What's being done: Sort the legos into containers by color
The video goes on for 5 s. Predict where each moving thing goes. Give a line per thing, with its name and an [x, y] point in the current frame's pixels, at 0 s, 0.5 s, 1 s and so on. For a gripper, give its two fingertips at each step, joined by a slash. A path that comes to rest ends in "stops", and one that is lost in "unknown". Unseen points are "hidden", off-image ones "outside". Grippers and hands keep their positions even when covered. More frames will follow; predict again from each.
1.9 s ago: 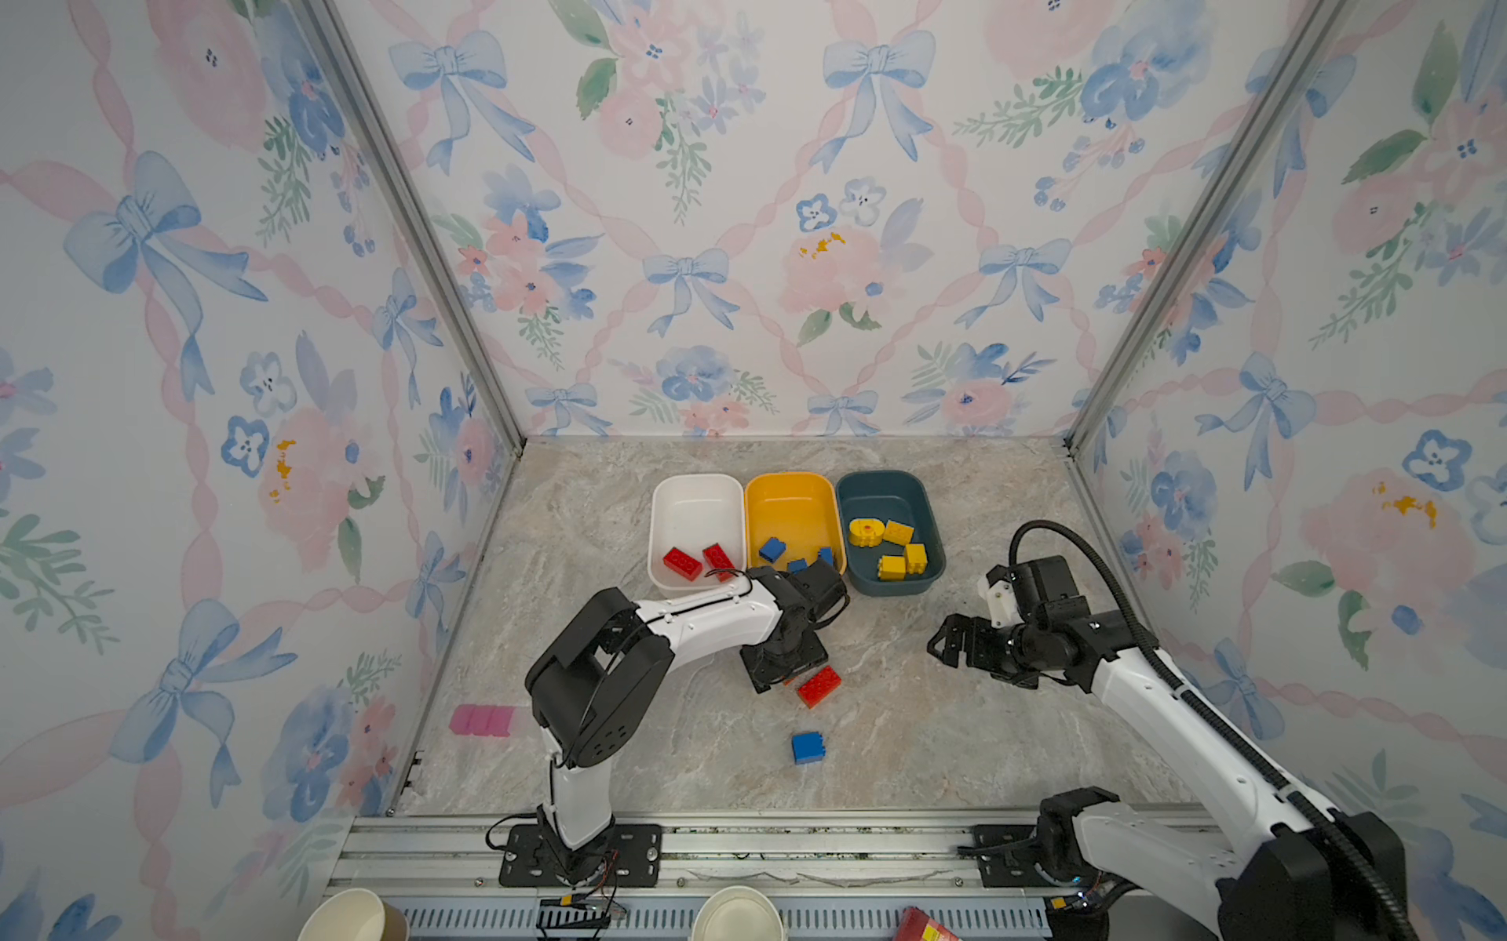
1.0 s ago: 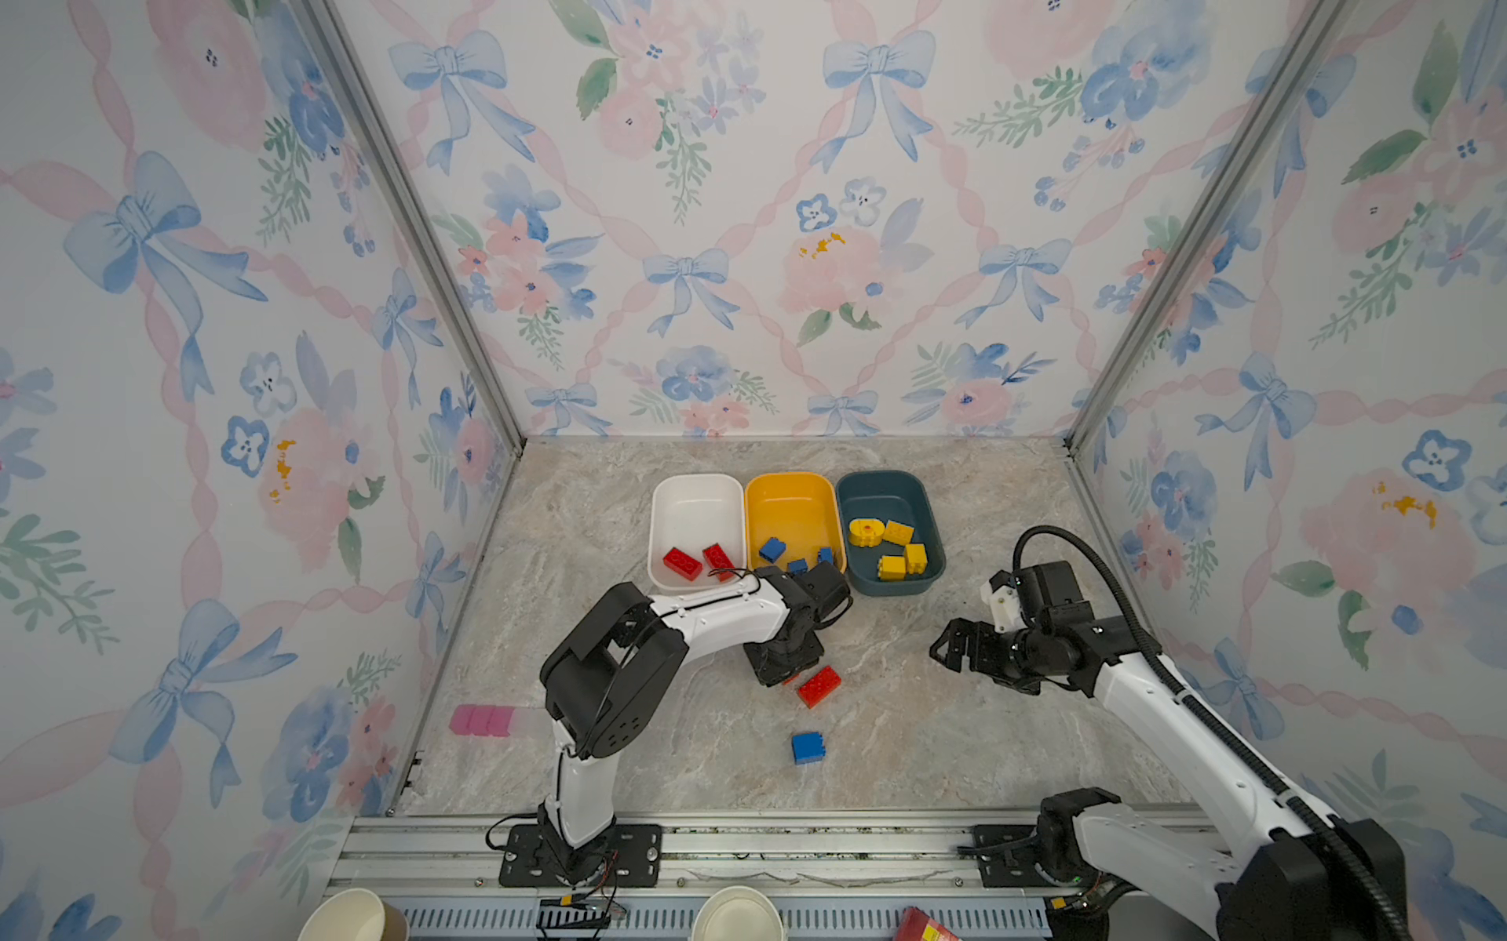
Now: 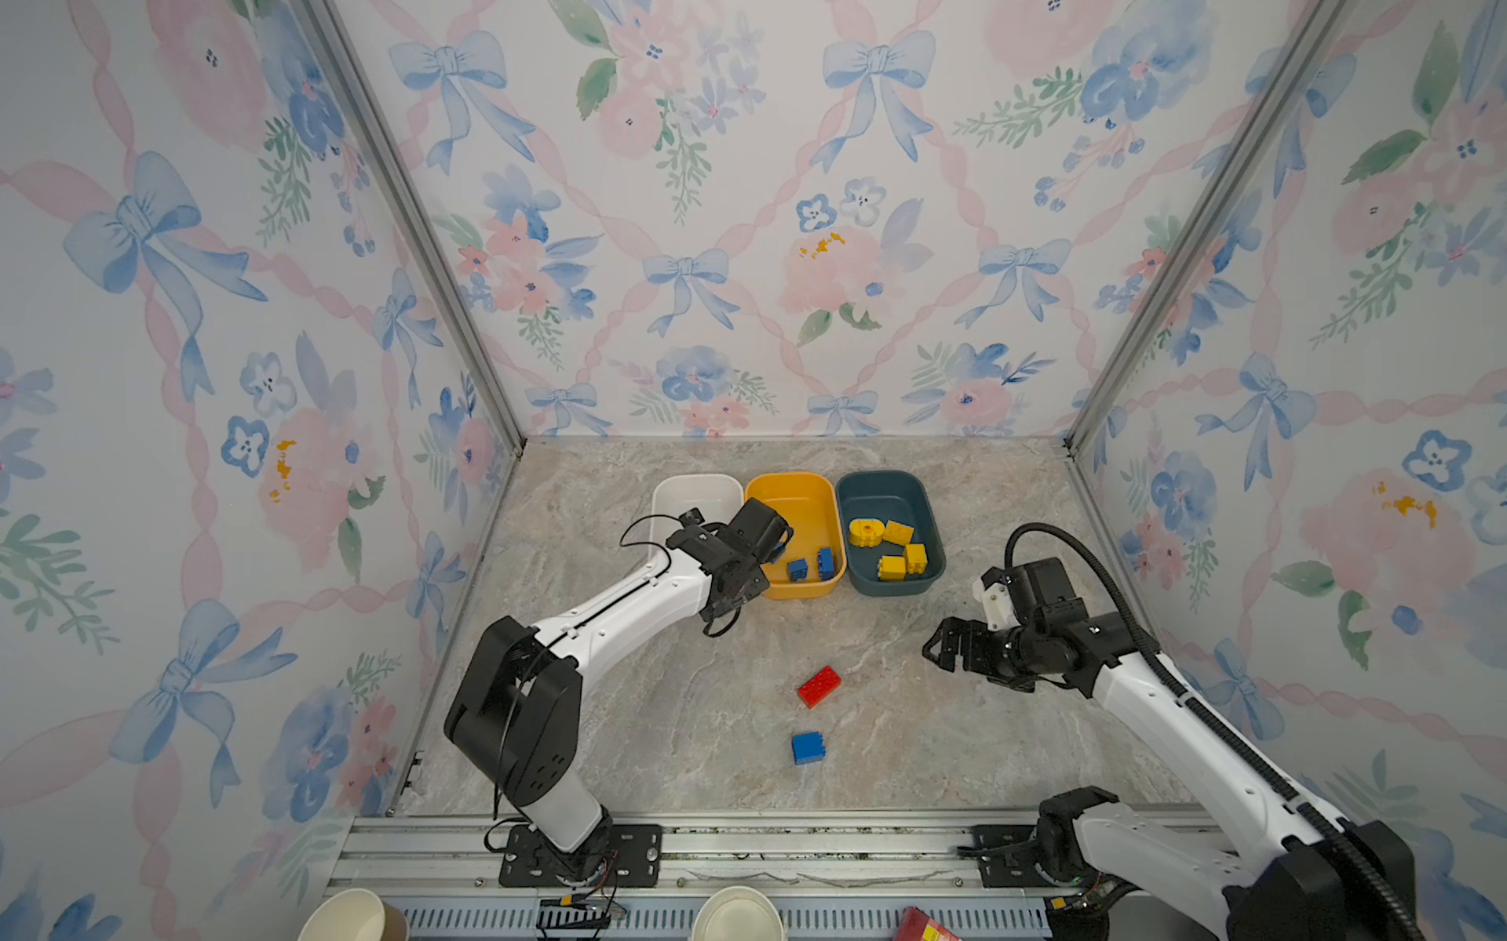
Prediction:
robot's left gripper: [722, 595]/[738, 586] [695, 522]/[709, 515] [688, 532]/[718, 521] [688, 534]/[727, 524] [716, 570]/[767, 577] [771, 618]/[815, 648] [798, 660]/[831, 693] [807, 671]/[837, 702] [809, 678]/[832, 701] [809, 680]/[824, 694] [787, 636]/[802, 645]

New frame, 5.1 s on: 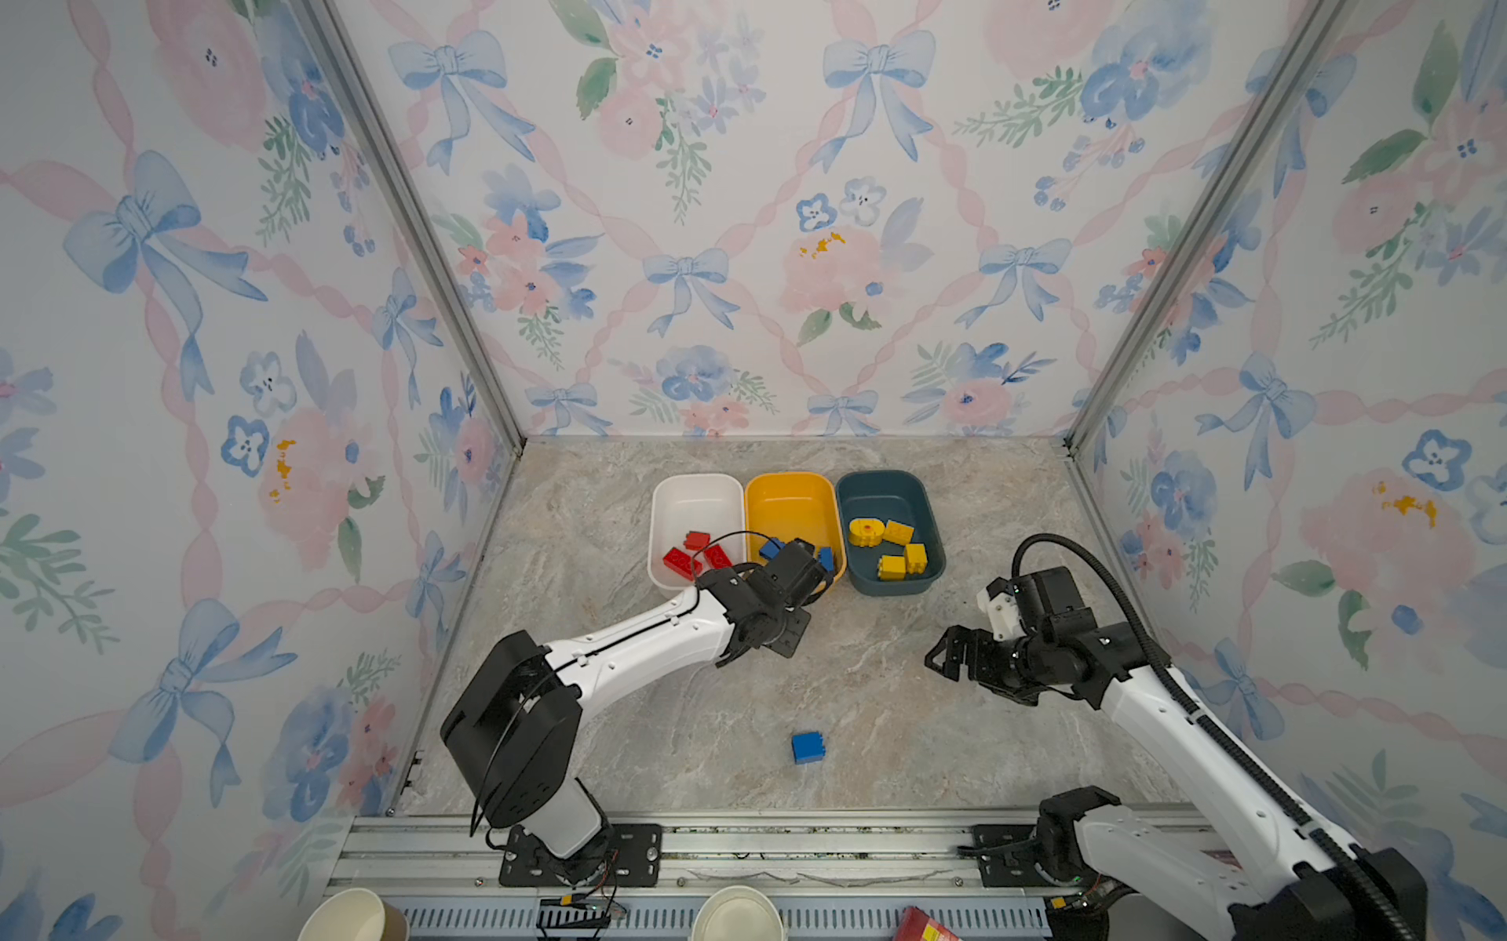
robot's left gripper: [769, 617]/[785, 625] [707, 545]/[724, 547] [714, 521]/[729, 522] [697, 520]/[733, 523] [707, 531]/[746, 535] [738, 600]/[783, 602] [769, 696]/[822, 693] [782, 754]/[835, 744] [785, 754]/[832, 745] [796, 752]/[821, 748] [793, 720]/[819, 716]

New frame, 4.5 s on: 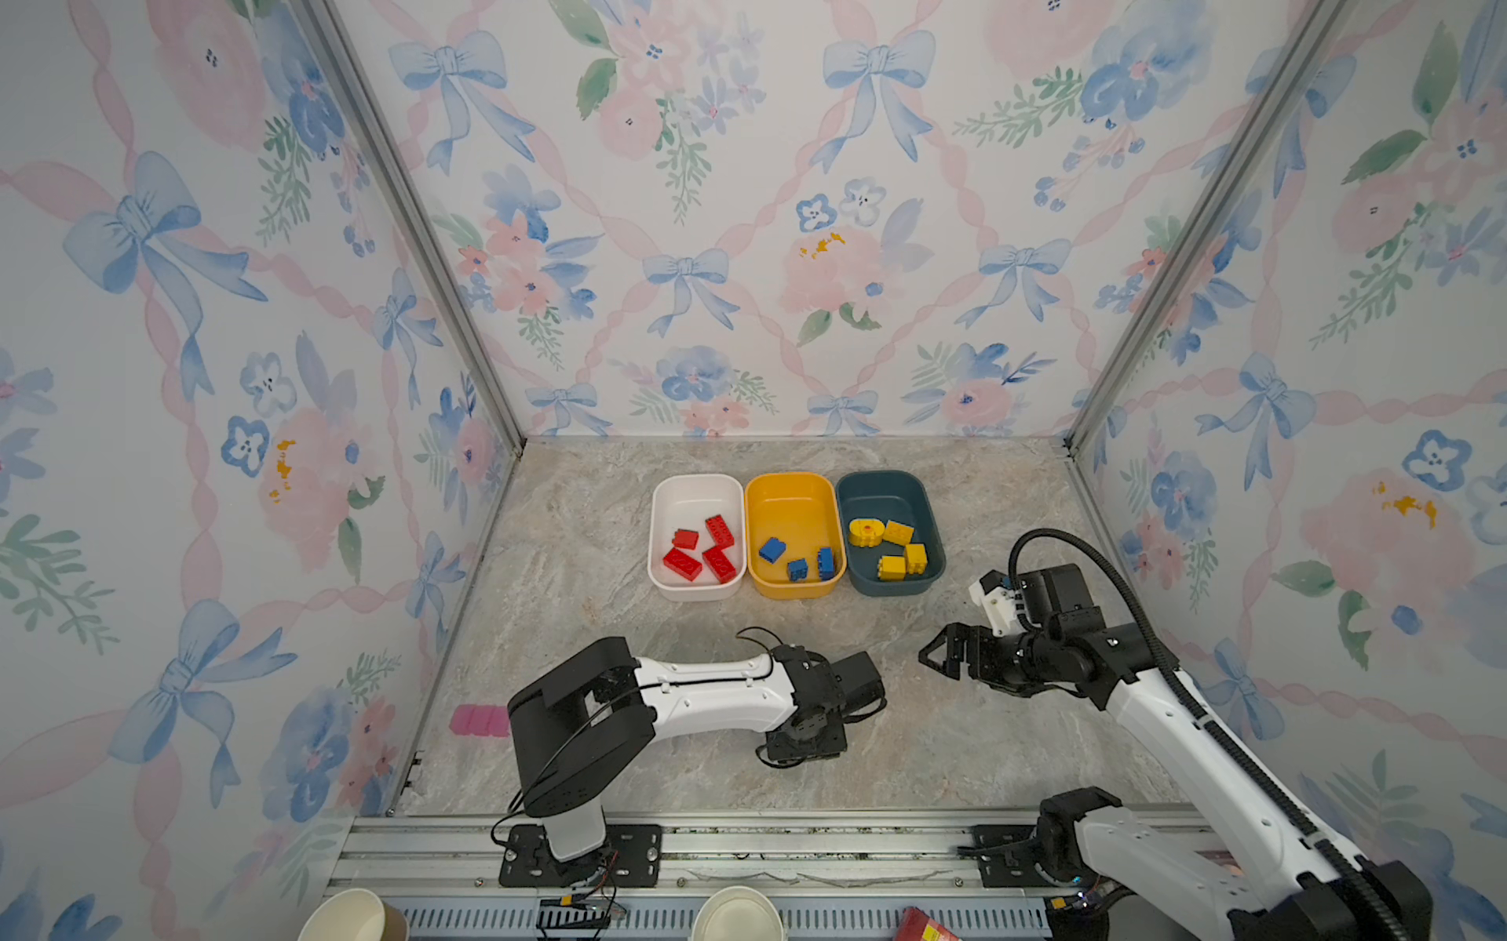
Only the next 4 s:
robot's left gripper: [796, 752]/[821, 748] [793, 720]/[819, 716] [798, 548]/[822, 543] [795, 519]/[817, 517] [780, 525]/[813, 524] [774, 526]/[819, 527] [712, 526]/[772, 525] [630, 537]/[692, 527] [578, 572]/[640, 559]
robot's right gripper: [921, 657]/[969, 671] [922, 656]/[969, 671] [918, 658]/[967, 674] [918, 654]/[967, 671] [918, 653]/[968, 670] [920, 646]/[971, 662] [937, 593]/[991, 605] [967, 547]/[1027, 553] [969, 567]/[1027, 568]

